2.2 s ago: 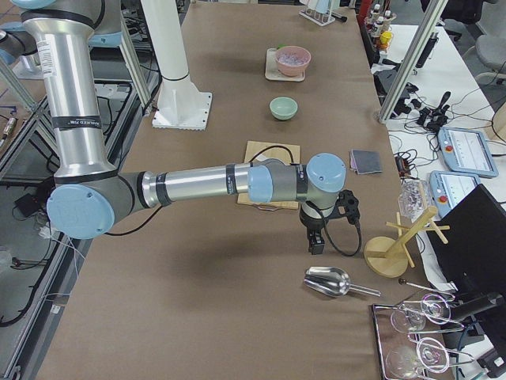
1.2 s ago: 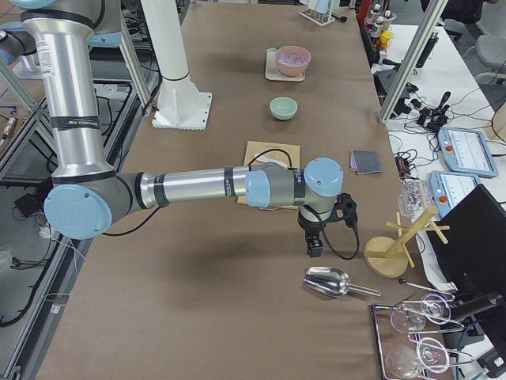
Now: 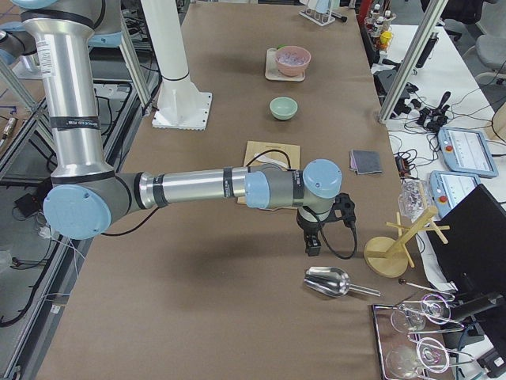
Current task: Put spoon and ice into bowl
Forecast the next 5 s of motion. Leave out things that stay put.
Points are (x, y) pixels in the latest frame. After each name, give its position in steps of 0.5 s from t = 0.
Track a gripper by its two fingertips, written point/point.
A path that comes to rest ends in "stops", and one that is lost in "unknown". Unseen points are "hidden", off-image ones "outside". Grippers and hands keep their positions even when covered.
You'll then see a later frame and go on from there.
white spoon: (269, 160) hidden hidden (269, 160) (269, 160) (269, 160) (268, 160) (268, 162) (271, 153) (278, 133) (283, 121)
robot's left gripper: outside outside outside (289, 9)/(288, 14) (290, 21)/(289, 27) (291, 33)/(289, 39) (291, 36)/(288, 42) (291, 37)/(288, 43) (291, 37)/(288, 43) (292, 37)/(289, 43) (290, 42)/(287, 49)
robot's right gripper: (303, 221)/(309, 248) (302, 213)/(308, 240) (300, 190)/(306, 215) (301, 159)/(304, 179) (289, 149)/(289, 164) (279, 153)/(278, 166) (274, 157)/(273, 168) (273, 162)/(273, 168) (273, 162)/(273, 164) (283, 136)/(282, 138) (295, 113)/(294, 114)

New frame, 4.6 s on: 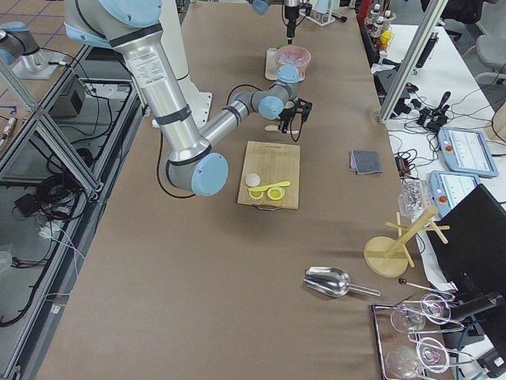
white spoon: (279, 129) (284, 120) (288, 110) (289, 111) (289, 112) hidden hidden hidden (289, 112) stops
robot's left gripper: (292, 37)/(289, 44) (290, 43)/(287, 50) (289, 49)/(286, 56) (289, 52)/(286, 58) (289, 54)/(287, 59) (288, 56)/(286, 60) (288, 57)/(286, 61) (287, 58)/(285, 62) (286, 60)/(284, 63) (286, 60)/(285, 62) (293, 56)/(293, 58)
robot's right gripper: (284, 132)/(284, 134) (296, 111)/(295, 112) (295, 108)/(294, 109) (294, 108)/(293, 109) (297, 106)/(290, 116) (296, 120)/(288, 136) (296, 136)/(289, 153) (298, 141)/(292, 159) (299, 151)/(294, 171) (300, 154)/(295, 174) (302, 161)/(298, 183)

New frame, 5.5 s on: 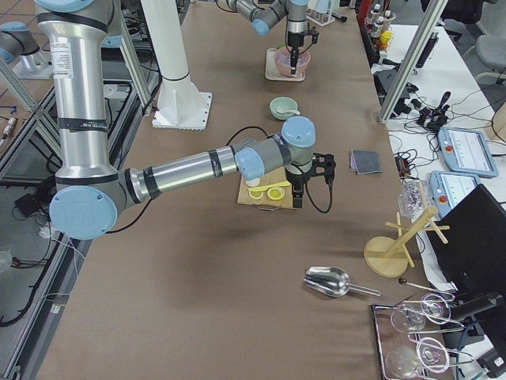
clear ice cube: (293, 74) (286, 93) (283, 103) (282, 107) stops
robot's left gripper: (292, 77)/(292, 79) (284, 98)/(283, 100) (291, 76)/(290, 84) (306, 17)/(302, 26) outside/(291, 0) outside outside outside stops
robot's right gripper: (297, 184)/(297, 208) (290, 196)/(291, 220) (290, 196)/(291, 220) (290, 198)/(293, 222) (292, 202)/(295, 227) (288, 205)/(293, 230) (286, 208)/(291, 233) (289, 208)/(295, 232) (291, 211)/(297, 235) (290, 216)/(295, 240) (290, 220)/(295, 245)

